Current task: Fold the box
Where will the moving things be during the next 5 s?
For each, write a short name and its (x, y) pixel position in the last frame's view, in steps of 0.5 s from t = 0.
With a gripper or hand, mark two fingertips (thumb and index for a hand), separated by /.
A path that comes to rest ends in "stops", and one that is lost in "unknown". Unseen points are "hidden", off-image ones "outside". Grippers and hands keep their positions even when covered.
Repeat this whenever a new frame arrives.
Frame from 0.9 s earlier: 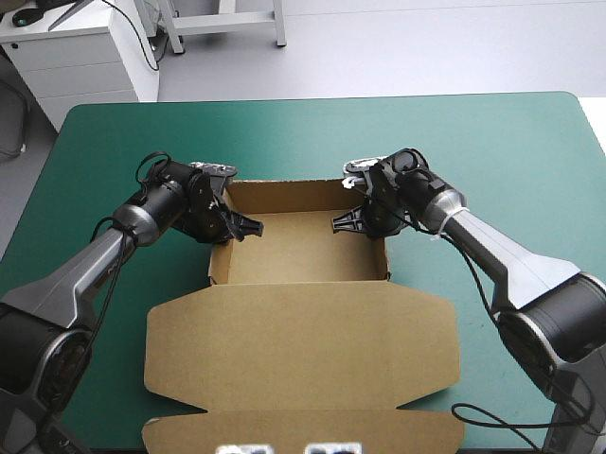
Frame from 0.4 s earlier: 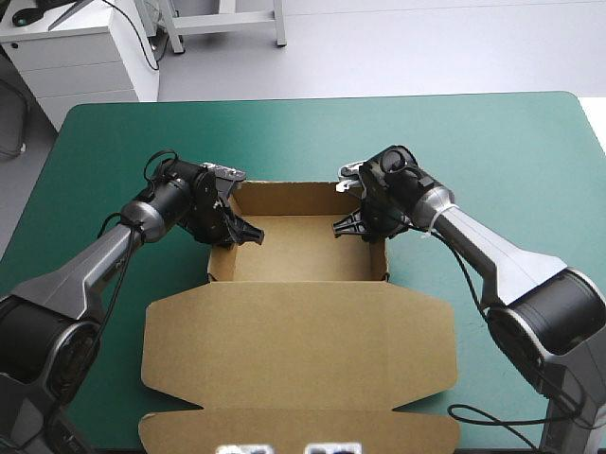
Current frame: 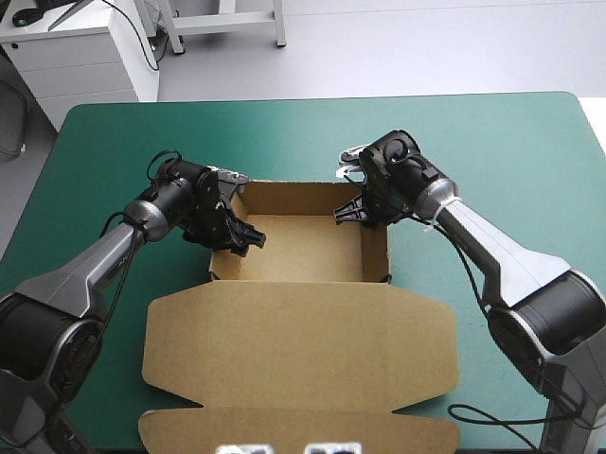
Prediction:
brown cardboard box: (300, 326) (300, 326) (300, 326) (300, 326) (307, 320) (355, 308) (402, 296) (475, 291) (520, 288) (526, 288) (530, 288)
left gripper: (214, 246)/(232, 249) (202, 179)/(218, 183) (139, 194)/(151, 200) (108, 325)/(122, 333) (97, 401)/(112, 410) (97, 406)/(111, 415) (97, 411)/(111, 420) stops
right gripper: (367, 225)/(383, 222) (366, 188)/(382, 185) (380, 181)/(399, 178) (376, 197)/(397, 197) (389, 241)/(400, 240) (436, 228)/(446, 227) (484, 215)/(492, 215) outside outside outside outside
human hand: outside (16, 13)/(30, 6) (20, 17)/(36, 7) (28, 23)/(39, 11) (27, 22)/(37, 10) (24, 20)/(35, 9) (21, 18)/(33, 8) outside outside outside outside

